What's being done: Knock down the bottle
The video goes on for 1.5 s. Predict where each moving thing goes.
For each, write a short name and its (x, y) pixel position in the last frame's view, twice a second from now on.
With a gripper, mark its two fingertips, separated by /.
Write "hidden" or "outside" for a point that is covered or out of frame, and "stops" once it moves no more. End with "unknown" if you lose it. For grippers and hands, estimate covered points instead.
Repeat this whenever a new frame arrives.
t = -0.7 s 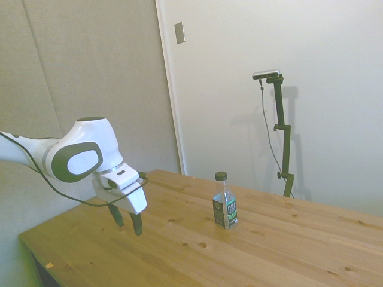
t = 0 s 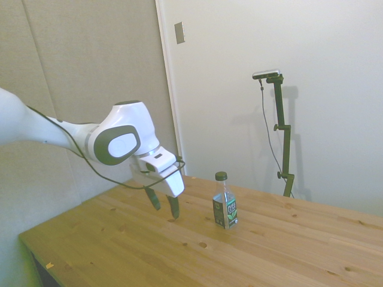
robot gripper: (158, 209)/(176, 218) (181, 202)/(199, 210) (194, 198)/(204, 204) (204, 196)/(209, 199)

